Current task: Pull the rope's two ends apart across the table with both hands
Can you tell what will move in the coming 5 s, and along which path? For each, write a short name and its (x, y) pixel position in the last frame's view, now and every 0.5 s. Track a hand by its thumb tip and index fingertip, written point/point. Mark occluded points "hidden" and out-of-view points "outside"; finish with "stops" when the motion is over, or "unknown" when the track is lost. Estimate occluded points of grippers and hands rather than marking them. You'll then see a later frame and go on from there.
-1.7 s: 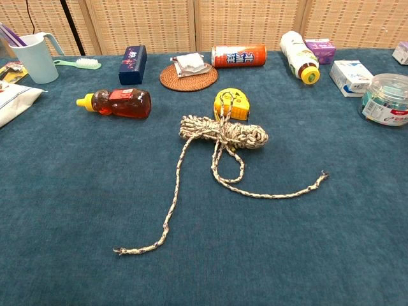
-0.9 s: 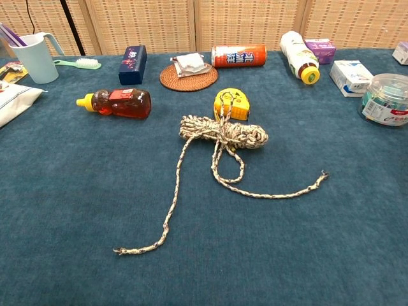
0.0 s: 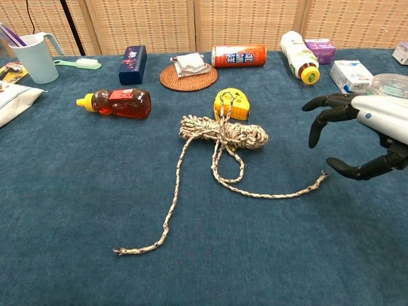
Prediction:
right robot hand: (328, 161)/(312, 147) (304, 175)/(293, 162) (281, 190)/(276, 178) (284, 196)/(278, 183) (286, 198)/(282, 187) (287, 197)/(284, 190) (286, 195)/(284, 190) (284, 195)/(282, 190) (284, 195)/(283, 191) (288, 197)/(289, 192) (292, 193)/(295, 187)

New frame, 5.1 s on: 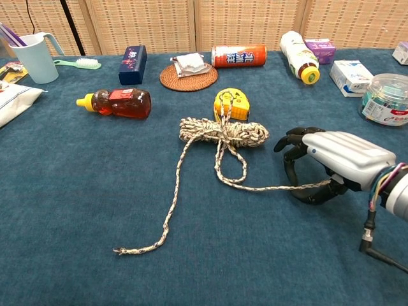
left robot hand: outside outside outside outside outside (93, 169)/(110, 152) (129, 173)/(144, 162) (152, 178)/(165, 172) (165, 185)/(181, 178) (174, 190)/(190, 182) (179, 191)/(191, 186)
right robot hand: (293, 192)/(296, 186) (296, 185)/(299, 179) (303, 177)/(307, 172) (310, 171)/(314, 166) (312, 175)/(316, 169) (314, 177)/(319, 171) (317, 177)/(321, 171) (321, 176)/(326, 170) (323, 175)/(328, 170) (326, 175)/(331, 169) (329, 175)/(333, 169)

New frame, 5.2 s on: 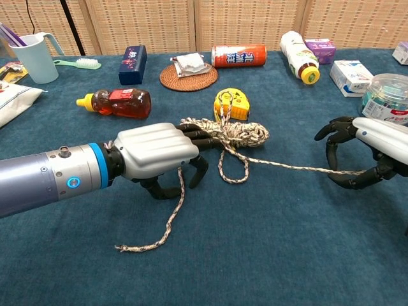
beige braided rope bundle: (224, 137) (224, 137) (224, 137) (224, 137) (224, 137) (224, 137) (224, 138) (222, 142) (222, 147) (223, 149) (218, 143)
left robot hand: (181, 191)/(191, 187) (182, 191)/(188, 189) (182, 186)/(184, 186) (183, 189)/(191, 184) (185, 189)/(189, 187) (182, 189)/(185, 187) (164, 170)/(166, 168) (115, 127)/(119, 123) (68, 98)/(71, 93) (40, 82)/(43, 77) outside
right robot hand: (329, 175)/(333, 170) (330, 175)/(335, 170) (328, 175)/(333, 170) (329, 175)/(333, 170) (330, 175)/(335, 170) (332, 175)/(337, 170) (338, 167)/(343, 162) (355, 146)/(361, 141) (374, 129)/(380, 124) (391, 120)/(397, 114) outside

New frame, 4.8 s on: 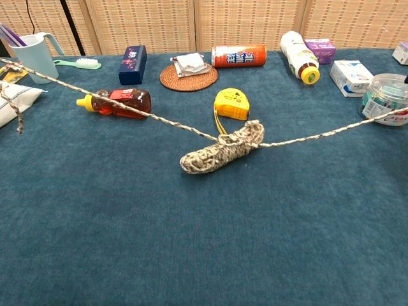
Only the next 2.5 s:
beige braided rope bundle: (222, 147) (208, 136) (208, 136) stops
left robot hand: outside outside (18, 46)/(21, 41) (36, 92)/(73, 8) outside outside
right robot hand: outside outside (381, 78)/(374, 78) (360, 97)/(347, 31) outside outside

